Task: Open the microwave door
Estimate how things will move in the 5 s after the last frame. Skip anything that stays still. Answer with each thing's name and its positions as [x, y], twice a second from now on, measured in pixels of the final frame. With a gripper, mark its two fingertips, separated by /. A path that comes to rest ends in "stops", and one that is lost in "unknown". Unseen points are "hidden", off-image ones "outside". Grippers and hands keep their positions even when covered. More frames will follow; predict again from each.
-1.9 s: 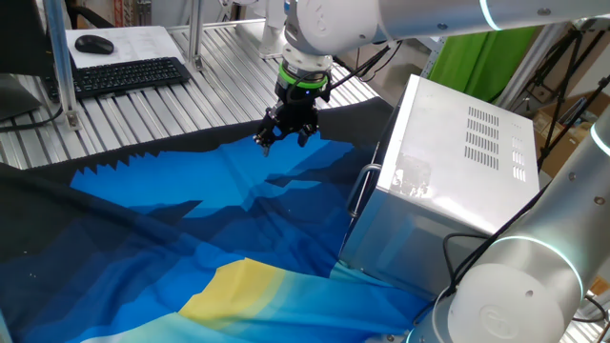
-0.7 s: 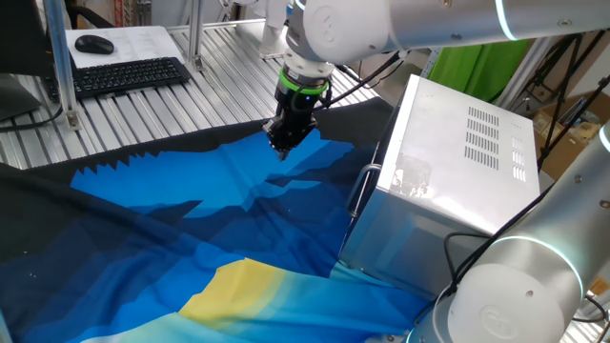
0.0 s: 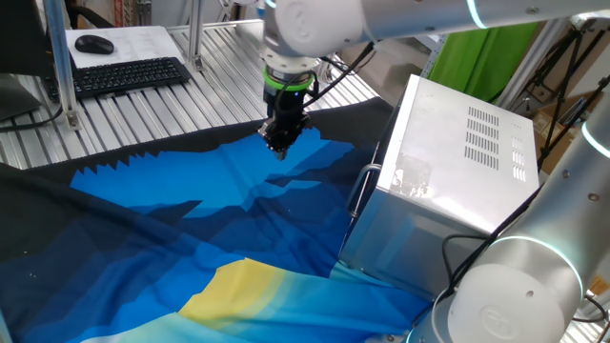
black two-finger gripper: [281, 159]/[284, 154] [285, 164]/[288, 159] [288, 167]/[291, 162] [287, 169]/[290, 164] [287, 170]/[290, 165] [286, 172]/[289, 167] [288, 174]/[291, 169] [295, 171]/[298, 166] [312, 166]/[315, 161] [322, 163]/[325, 158] [327, 163]/[330, 158]

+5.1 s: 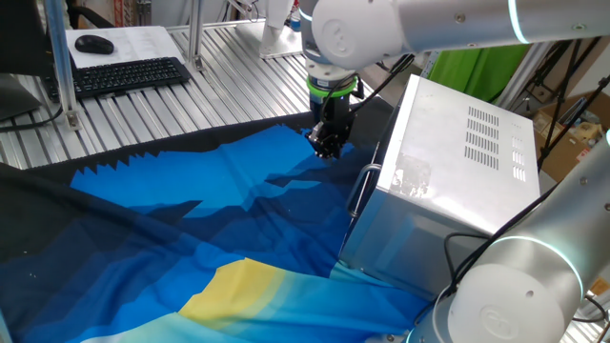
black two-finger gripper: [328, 163]/[331, 158] [330, 162]/[333, 157] [332, 161]/[335, 156] [331, 162]/[334, 157] [334, 165]/[337, 160] [339, 167]/[343, 162] [348, 171]/[351, 166] [354, 174]/[357, 169] stops

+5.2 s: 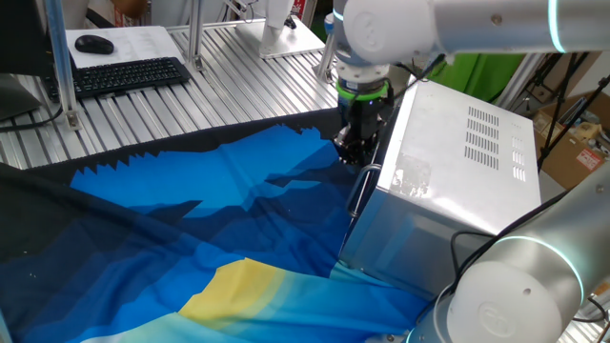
black two-finger gripper: [353, 171]/[356, 168] [351, 169]/[356, 166] [349, 169]/[354, 167] [346, 168]/[350, 168] [339, 163]/[343, 165] [333, 160]/[336, 164] [330, 157]/[331, 163] [331, 157]/[330, 163] [335, 159]/[334, 165] [340, 161]/[340, 167] [345, 164]/[345, 170]

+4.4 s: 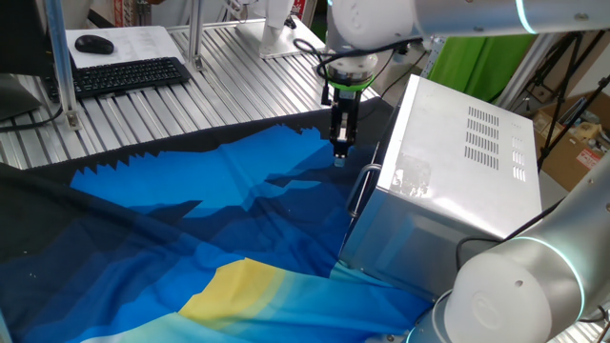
black two-finger gripper: [339, 161]/[339, 167] [344, 163]/[344, 169] [350, 166]/[350, 172] [354, 169]/[354, 174] [358, 173]/[358, 178] [359, 173]/[359, 179] [358, 173]/[358, 178] [355, 169]/[355, 175] [352, 165]/[352, 171] [355, 167]/[355, 172] [359, 169]/[359, 174]

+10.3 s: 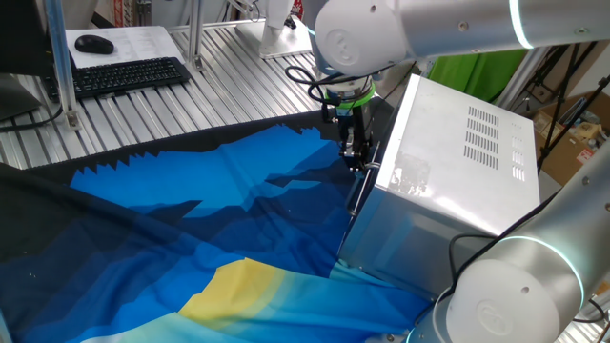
black two-finger gripper: [359, 171]/[358, 177] [360, 171]/[359, 177] [357, 169]/[356, 175] [354, 165]/[352, 171] [353, 165]/[351, 171] [353, 169]/[351, 174] [352, 170]/[350, 175] [352, 170]/[350, 175] [344, 164]/[342, 170] [335, 158]/[334, 164] [327, 152]/[326, 158]

